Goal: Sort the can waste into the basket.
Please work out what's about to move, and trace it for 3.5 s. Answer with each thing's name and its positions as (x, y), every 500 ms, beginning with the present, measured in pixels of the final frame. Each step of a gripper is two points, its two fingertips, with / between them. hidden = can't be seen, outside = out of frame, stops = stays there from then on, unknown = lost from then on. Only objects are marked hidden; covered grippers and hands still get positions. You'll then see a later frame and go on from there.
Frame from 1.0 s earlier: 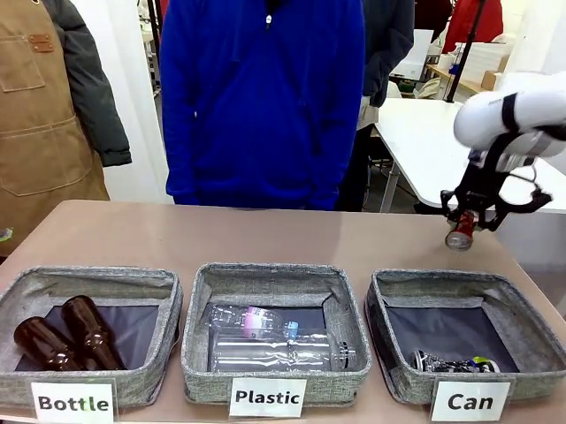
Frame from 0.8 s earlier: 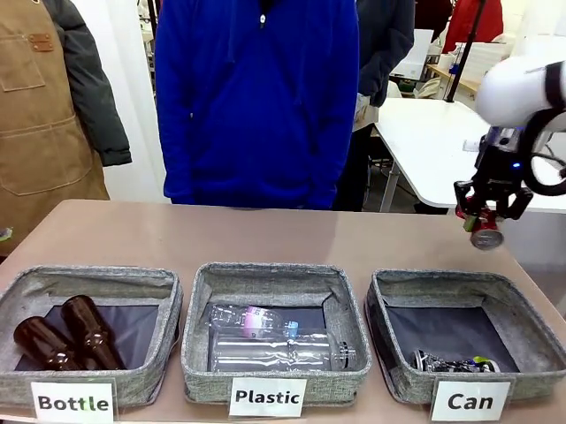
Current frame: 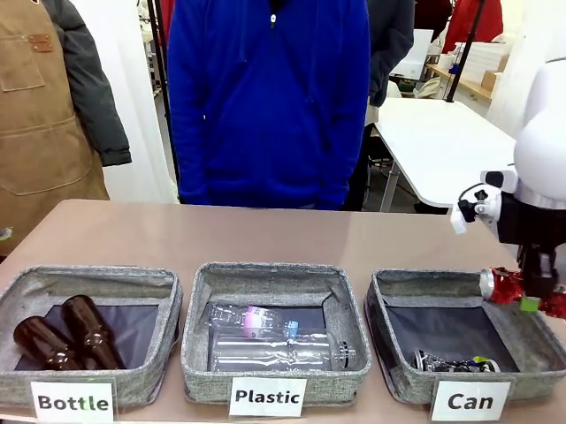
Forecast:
crushed red soda can: (528, 292) (515, 296) (484, 341) (477, 342) stops
robot's right gripper: (524, 297)/(525, 307) (509, 285)/(527, 302) (501, 282)/(527, 311) (482, 277)/(483, 306) (470, 266)/(468, 251) (503, 255)/(519, 208) (499, 254)/(514, 206) (500, 256)/(515, 209)

